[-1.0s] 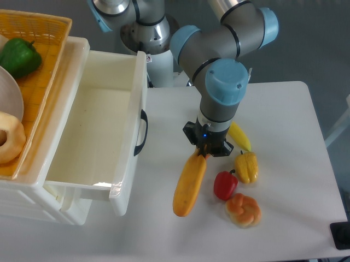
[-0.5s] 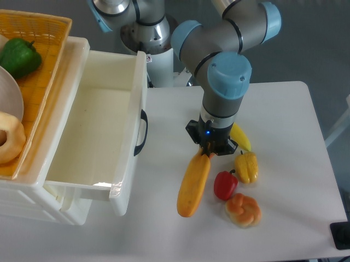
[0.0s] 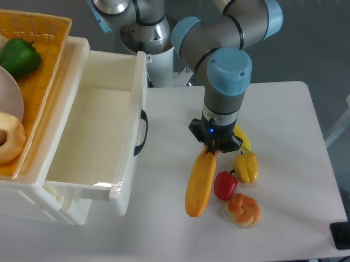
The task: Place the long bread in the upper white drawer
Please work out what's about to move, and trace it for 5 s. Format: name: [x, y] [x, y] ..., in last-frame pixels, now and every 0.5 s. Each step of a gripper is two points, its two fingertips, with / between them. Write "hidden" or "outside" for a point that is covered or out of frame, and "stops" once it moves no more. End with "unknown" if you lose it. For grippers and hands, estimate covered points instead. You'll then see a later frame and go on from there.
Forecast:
long orange bread: [201, 179] [202, 167] [197, 146] [177, 127] [140, 119] [116, 118] [105, 121] [100, 126] [96, 130] [96, 134] [96, 137]
gripper: [211, 152]/[211, 152] [213, 148]/[213, 148] [204, 118]/[204, 118] [180, 98]/[180, 98] [146, 94]/[146, 94] [117, 92]/[117, 92] [108, 95]/[108, 95] [107, 99]/[107, 99] [100, 102]/[98, 102] [100, 108]/[96, 106] [101, 112]/[92, 108]

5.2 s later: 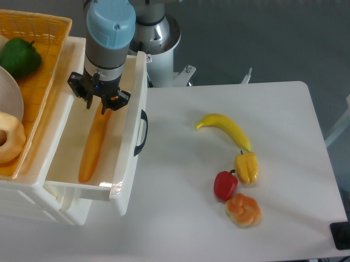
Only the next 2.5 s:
long orange bread: [96, 139] [114, 132] stops
gripper: [104, 112]/[89, 107] [106, 113]/[89, 107] [113, 112]/[93, 105] [125, 103]/[104, 96] [153, 102]/[122, 93] [180, 107]/[143, 98]

